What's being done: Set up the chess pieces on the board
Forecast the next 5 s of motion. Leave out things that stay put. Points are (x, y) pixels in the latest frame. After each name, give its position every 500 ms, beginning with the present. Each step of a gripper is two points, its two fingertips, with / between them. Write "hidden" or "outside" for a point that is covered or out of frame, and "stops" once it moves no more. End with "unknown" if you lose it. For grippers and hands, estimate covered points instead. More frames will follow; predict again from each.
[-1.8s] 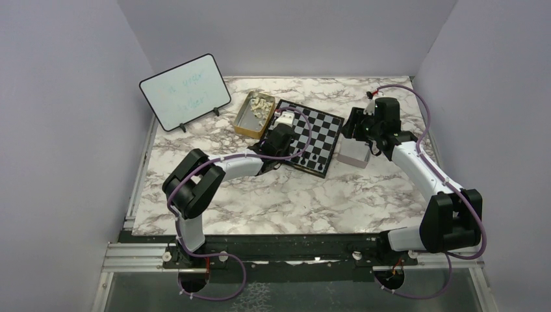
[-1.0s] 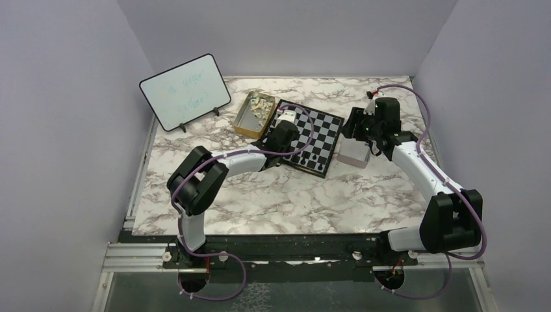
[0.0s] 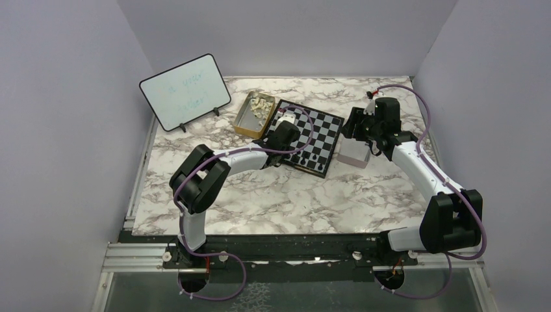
robot's left gripper: (280, 149)/(281, 149) (280, 149)/(282, 149) (280, 149)/(282, 149) (279, 149)/(282, 150) (278, 148)/(283, 149) (283, 137)/(289, 139) (275, 117)/(298, 122) (253, 146)/(276, 156) (241, 137)/(266, 148) stops
robot's right gripper: (342, 130)/(354, 131) (342, 130)/(354, 131) (342, 130)/(354, 131) (342, 130)/(354, 131) (342, 130)/(354, 131) (341, 130)/(353, 131) (352, 135)/(365, 136) (364, 141)/(373, 138) (365, 146)/(372, 142) stops

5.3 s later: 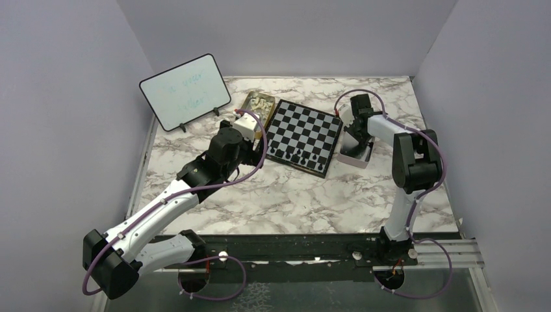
robot's left gripper: (239, 137)/(265, 148) (239, 137)/(264, 148) (239, 137)/(264, 148) (241, 139)/(266, 149) (273, 143)/(288, 147) (294, 130)/(302, 129) (308, 126)/(314, 125) (309, 124)/(313, 123) (310, 128)/(311, 128) (310, 136)/(310, 137) (308, 143)/(309, 143)
robot's right gripper: (364, 142)/(368, 138) (365, 143)/(368, 140) (366, 141)/(367, 140) (362, 125)/(363, 124) (327, 122)/(328, 122) (315, 114)/(316, 115) (314, 114)/(314, 114) (312, 118)/(313, 118) (311, 125)/(312, 125) (311, 134)/(312, 134) (311, 142)/(312, 142)

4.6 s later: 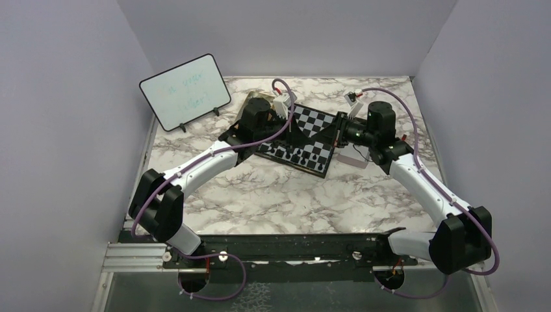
robot's left gripper: (309, 139)/(310, 140) (307, 142)/(309, 144) (286, 139)/(301, 143) (254, 136)/(274, 144) (241, 144)/(264, 151) (241, 143)/(263, 151) (241, 142)/(263, 151) (240, 142)/(263, 151) (240, 142)/(263, 150) (239, 142)/(262, 150) (235, 141)/(258, 148)
robot's right gripper: (311, 138)/(312, 138) (311, 142)/(312, 142) (320, 138)/(321, 138) (323, 146)/(323, 145) (320, 158)/(321, 158) (321, 157)/(322, 157) (322, 157)/(323, 157) (322, 158)/(323, 157) (321, 159)/(324, 158) (320, 144)/(327, 143) (342, 122)/(348, 122)

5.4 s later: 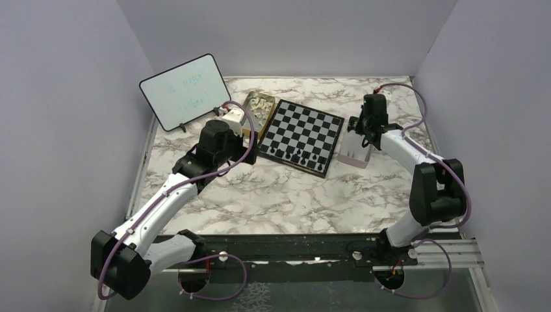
robot's right gripper: (360, 124)/(365, 126) (358, 127)/(362, 131) (363, 125)/(366, 130) (362, 130)/(365, 135) (362, 130)/(364, 134) (364, 131)/(367, 135) (358, 125)/(364, 126) (365, 123)/(371, 120) (360, 131)/(365, 127) (358, 136)/(364, 132) (355, 135)/(362, 130)

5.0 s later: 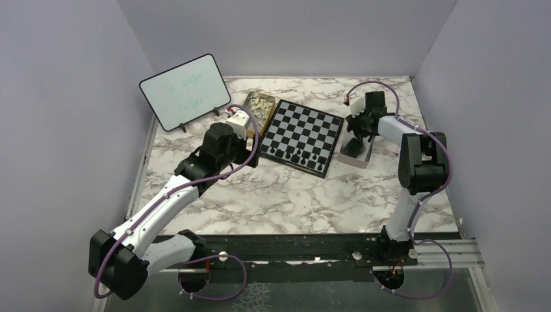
black chess piece: hidden hidden hidden hidden (352, 133) (354, 136) (342, 141) (317, 145) (311, 148) stops
robot's left gripper: (237, 143)/(260, 151) (238, 143)/(260, 151) (238, 143)/(260, 151) (238, 143)/(260, 151) (238, 143)/(261, 151) (237, 144)/(261, 152) (256, 141)/(275, 145) (291, 136)/(299, 135) (304, 136)/(309, 138) (310, 143)/(312, 145) (312, 145)/(312, 145)
robot's right gripper: (355, 135)/(362, 130) (356, 129)/(363, 125) (357, 131)/(362, 128) (356, 133)/(360, 130) (357, 134)/(360, 132) (361, 129)/(364, 128) (336, 131)/(338, 129) (316, 146)/(317, 142) (313, 150)/(314, 146) stops

